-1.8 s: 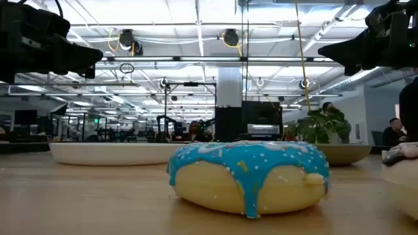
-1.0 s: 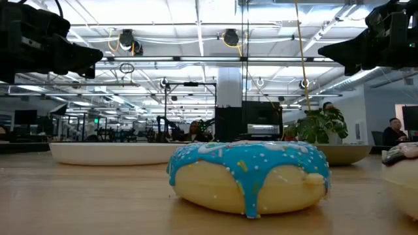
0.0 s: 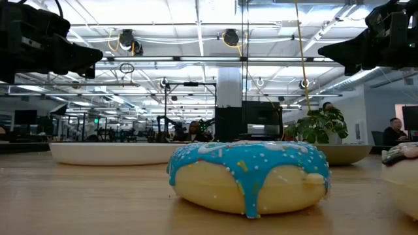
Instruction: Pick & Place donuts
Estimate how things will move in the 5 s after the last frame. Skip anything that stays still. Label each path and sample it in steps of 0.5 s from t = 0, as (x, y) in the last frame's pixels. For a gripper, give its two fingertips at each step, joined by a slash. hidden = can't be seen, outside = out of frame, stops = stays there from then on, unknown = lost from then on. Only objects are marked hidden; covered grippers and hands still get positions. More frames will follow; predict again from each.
robot's left gripper: (103, 54)/(100, 52) (103, 54)/(100, 52) (103, 54)/(100, 52) (103, 54)/(100, 52) (103, 53)/(100, 52) (109, 55)/(107, 54) (114, 62)/(113, 61) (115, 55)/(114, 53) (117, 54)/(116, 52) (116, 49)/(116, 48) (116, 50)/(116, 48)
robot's right gripper: (322, 65)/(322, 65) (322, 65)/(322, 65) (322, 65)/(322, 65) (322, 65)/(322, 65) (323, 61)/(323, 61) (325, 43)/(325, 43) (288, 18)/(288, 18) outside outside/(302, 6) (338, 10)/(319, 39) (389, 46)/(347, 76)

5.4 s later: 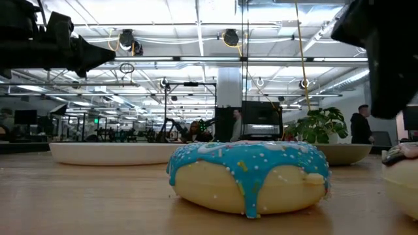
chocolate frosted donut: (414, 181) (414, 180) (414, 180) (386, 154) (338, 109) (291, 65) (293, 127) (297, 145) (295, 146) stops
robot's left gripper: (117, 55)/(117, 54) (117, 54)/(117, 53) (117, 53)/(117, 52) (117, 54)/(117, 52) (116, 52)/(116, 51) (114, 45)/(113, 44) (114, 46)/(113, 45) (115, 49)/(115, 47) stops
robot's right gripper: outside/(374, 129) outside/(415, 169) outside outside (311, 29)/(311, 30) (283, 82)/(284, 82) (284, 137)/(284, 137) (289, 156)/(289, 156) (286, 155)/(287, 155) (275, 142)/(277, 141) (267, 105)/(268, 110)

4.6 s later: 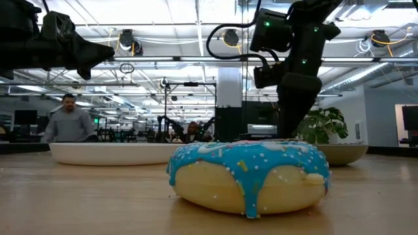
pink frosted donut: (253, 160) (253, 160) (253, 160) (253, 160) (253, 160) (253, 160) (253, 160) (253, 160) (253, 160) (253, 160) (252, 140)
robot's left gripper: (115, 52)/(115, 50) (116, 52)/(115, 51) (115, 53)/(114, 51) (116, 56)/(115, 54) (117, 60)/(116, 59) (117, 62)/(117, 61) (117, 63)/(117, 62) stops
robot's right gripper: (280, 142)/(280, 141) (263, 91)/(263, 99) (240, 30)/(238, 37) (255, 86)/(255, 86) (234, 55)/(234, 56) (225, 62)/(225, 62) (239, 82)/(237, 84) (271, 96)/(250, 103) (277, 146)/(256, 143) (281, 184)/(262, 178) (262, 174)/(258, 173)

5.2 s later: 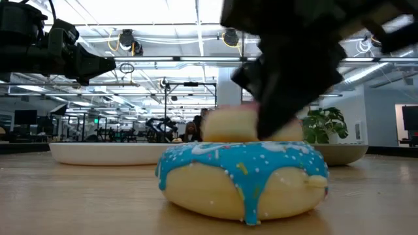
pink frosted donut: (251, 127) (264, 83) (314, 96) (328, 124) (330, 135) (332, 141) (335, 148) stops
robot's right gripper: (236, 141)/(235, 141) (258, 93)/(257, 93) (309, 98)/(308, 99) (322, 140)/(321, 139) (325, 158)/(324, 157) (333, 156)/(326, 155) (313, 109)/(308, 116) outside/(277, 10) (233, 9)/(232, 10) (197, 21)/(197, 21) outside

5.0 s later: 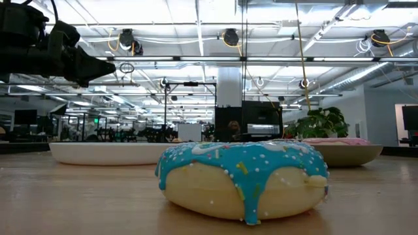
blue frosted donut: (242, 181) (242, 181) (242, 181) (242, 181) (242, 181) (242, 181) (243, 181) (244, 181) (244, 178) (273, 167) (230, 12)
robot's right gripper: outside (132, 1)/(132, 1) outside/(146, 13) (130, 1)/(144, 24) (122, 55)/(145, 75) (153, 110)/(179, 122) (189, 123)/(207, 135) (209, 192)/(222, 182) outside/(252, 225) (230, 177)/(231, 177) (213, 37)/(214, 39)

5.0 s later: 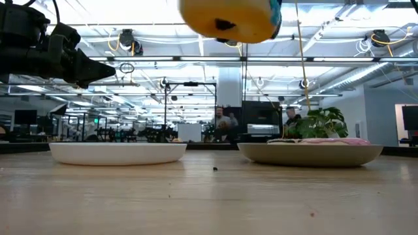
blue frosted donut: (230, 12) (250, 45) (258, 105) (256, 112) (257, 111) (257, 111) (255, 109) (255, 108) (257, 108) (262, 109) (253, 105)
robot's right gripper: (213, 37)/(214, 39) (238, 64)/(239, 64) (254, 123)/(255, 123) (247, 123)/(247, 123) (248, 123)/(248, 123) (248, 123)/(248, 123) (244, 121)/(245, 121) (250, 120)/(250, 120) (247, 119)/(247, 119) (251, 120)/(252, 121) (242, 116)/(243, 116)

